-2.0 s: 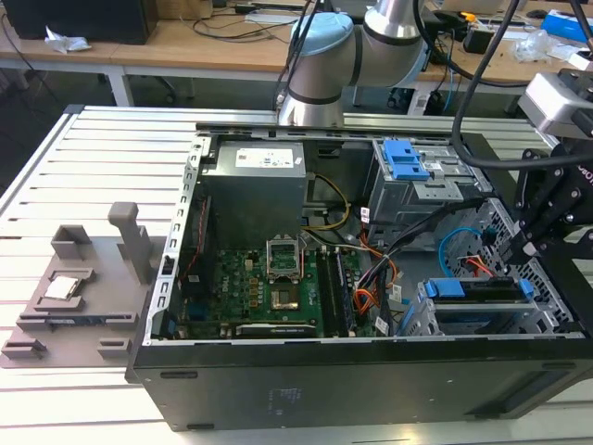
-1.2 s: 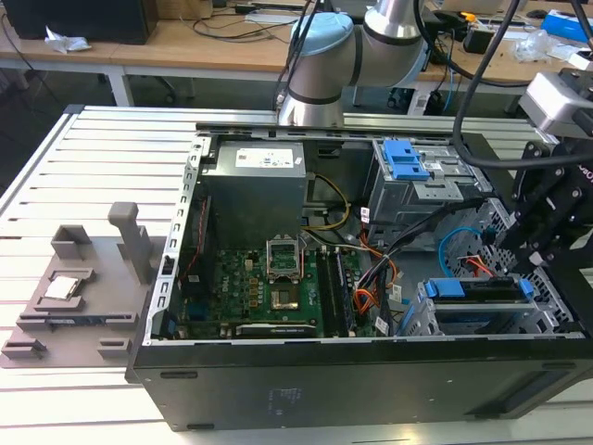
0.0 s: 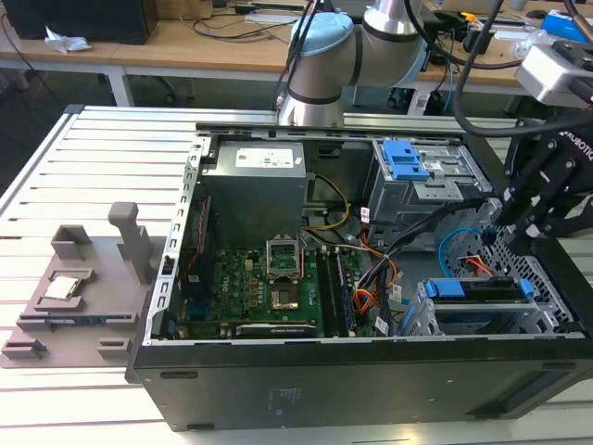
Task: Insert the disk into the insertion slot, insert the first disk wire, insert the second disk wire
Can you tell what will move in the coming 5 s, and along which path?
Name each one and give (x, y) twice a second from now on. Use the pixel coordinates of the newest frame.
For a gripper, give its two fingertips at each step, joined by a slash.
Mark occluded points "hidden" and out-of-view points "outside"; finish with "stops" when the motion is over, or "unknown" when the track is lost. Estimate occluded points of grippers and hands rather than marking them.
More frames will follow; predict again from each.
gripper: (503, 221)/(515, 240) (500, 222)/(514, 241) (485, 223)/(499, 242) (476, 224)/(490, 243) (477, 225)/(489, 242) (481, 232)/(484, 236) (482, 233)/(485, 237) (489, 246)/(492, 250) stops

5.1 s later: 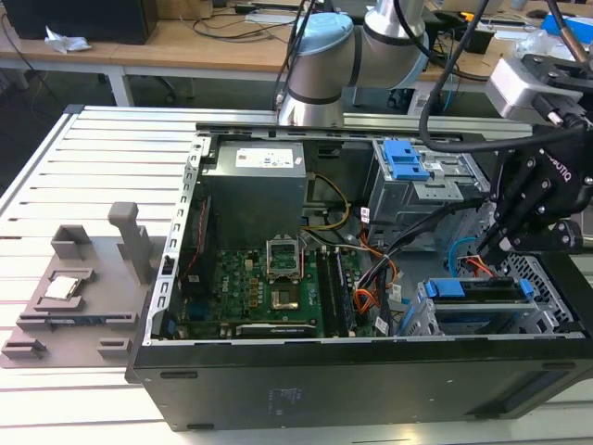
gripper: (489, 248)/(491, 253) (482, 251)/(484, 255) (480, 254)/(481, 259) (477, 258)/(479, 262) (476, 260)/(478, 265) (480, 262)/(482, 266) (481, 268)/(483, 272) (481, 269)/(483, 274) stops

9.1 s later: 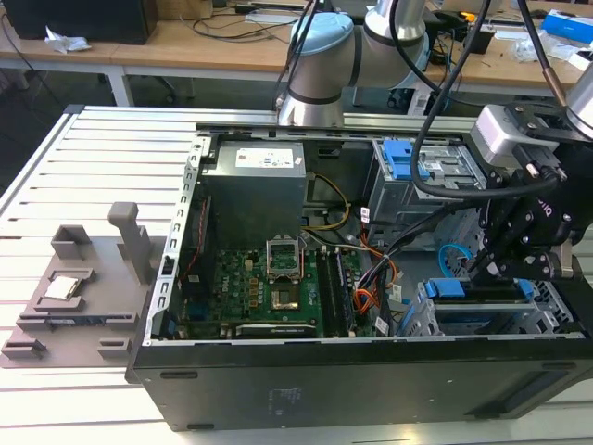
gripper: (479, 269)/(481, 274) (479, 269)/(481, 274) (480, 269)/(481, 274) (482, 274)/(484, 278) (482, 274)/(484, 278) (482, 274)/(483, 279) (481, 272)/(484, 282) (485, 266)/(488, 276) (485, 266)/(490, 277) (486, 261)/(489, 268) (496, 251)/(496, 251)

